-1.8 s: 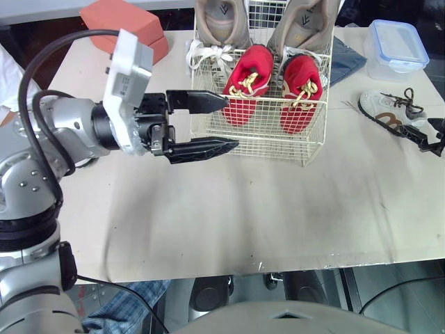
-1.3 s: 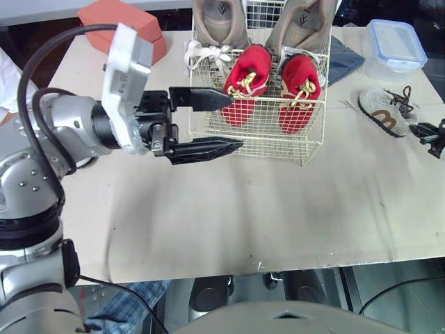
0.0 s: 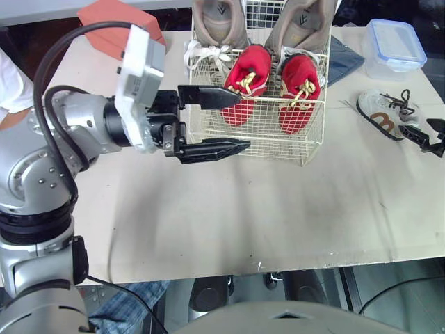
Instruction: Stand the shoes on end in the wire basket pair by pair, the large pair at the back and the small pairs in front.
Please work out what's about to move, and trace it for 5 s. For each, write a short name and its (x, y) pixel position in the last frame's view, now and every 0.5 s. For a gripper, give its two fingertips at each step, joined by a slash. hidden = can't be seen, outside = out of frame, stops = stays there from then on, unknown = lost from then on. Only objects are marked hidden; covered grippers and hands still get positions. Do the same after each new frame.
small white sneaker with brown trim: (387, 115) (385, 113) (394, 89) (407, 27) (341, 74) (274, 122) (252, 128) (261, 107) (265, 100) (267, 103) (286, 93)
left gripper: (242, 98)/(251, 144) (239, 91)/(253, 135) (237, 90)/(251, 134) (225, 85)/(236, 127) (226, 106)/(232, 142) (226, 126)/(229, 156) (228, 132)/(232, 148) (235, 120)/(241, 129) (242, 117)/(248, 125) (242, 116)/(250, 130) (235, 109)/(250, 138)
right gripper: (398, 126)/(426, 120) (402, 122)/(417, 120) (407, 116)/(421, 113) outside outside (276, 134)/(280, 129) (281, 128)/(290, 103) (286, 121)/(310, 60) (278, 113)/(302, 90) (284, 105)/(292, 100) (304, 91)/(312, 86)

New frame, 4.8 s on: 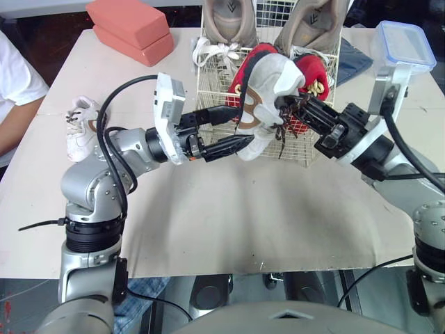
small white sneaker with brown trim: (268, 103) (313, 78) (312, 94) (312, 110) (310, 114) stops
small white sneaker with brown trim: (86, 129) (86, 129) (86, 129) (86, 129) (86, 129) (86, 129) (86, 129) (86, 129) (86, 129) (82, 129) (67, 83)
left gripper: (240, 110)/(254, 137) (228, 106)/(243, 141) (234, 110)/(248, 146) (240, 113)/(253, 152) (239, 114)/(252, 153) (237, 114)/(249, 153) (183, 93)/(203, 123) (70, 102)/(102, 113) (48, 125)/(79, 128) (69, 130)/(81, 130) (60, 86)/(69, 86)
right gripper: (285, 99)/(293, 95) (332, 79)/(341, 72) (329, 96)/(347, 91) (326, 113)/(354, 110) (334, 125)/(365, 112) (345, 135)/(376, 110) (310, 172)/(331, 128) (291, 195)/(311, 147) (288, 198)/(309, 151) (286, 197)/(307, 150) (291, 193)/(311, 147)

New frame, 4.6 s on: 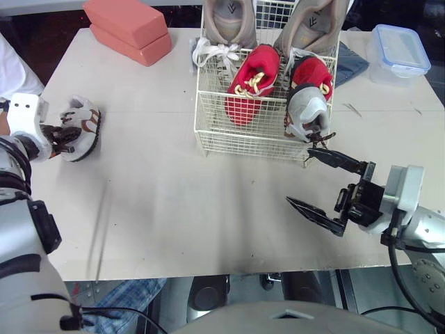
small white sneaker with brown trim: (309, 115) (309, 115) (309, 115) (305, 115) (294, 115) (286, 115) stops
small white sneaker with brown trim: (81, 129) (64, 72) (102, 36) (215, 51) (282, 83) (291, 102) (294, 135) (286, 164) (280, 164) (232, 83) (213, 69)
left gripper: (74, 129)/(82, 130) (57, 76)/(66, 75) (92, 37)/(101, 35) (193, 54)/(207, 55) (249, 89)/(272, 113) (246, 86)/(266, 135) (236, 98)/(230, 146) (274, 128)/(249, 182) (263, 146)/(257, 167) (204, 75)/(215, 88) (194, 65)/(203, 76)
right gripper: (286, 197)/(307, 150) (292, 192)/(313, 147) (296, 179)/(317, 135) (285, 145)/(306, 112) (272, 112)/(291, 101) (283, 122)/(295, 115) (291, 161)/(302, 147) (292, 190)/(299, 174) (289, 189)/(296, 173) (293, 183)/(303, 135) (301, 174)/(316, 132)

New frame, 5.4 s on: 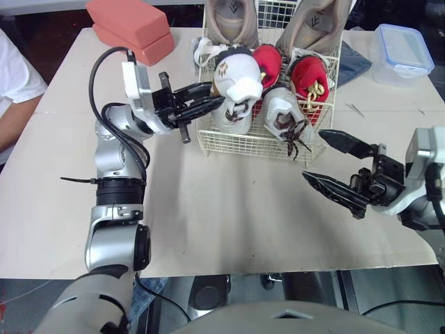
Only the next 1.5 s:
small white sneaker with brown trim: (236, 88) (232, 94) (229, 99) (225, 104)
left gripper: (218, 85)/(225, 98) (211, 79)/(221, 102) (203, 74)/(216, 106) (196, 68)/(211, 111)
right gripper: (302, 173)/(318, 132) (306, 172)/(323, 132) (309, 171)/(328, 133) (313, 170)/(333, 133)

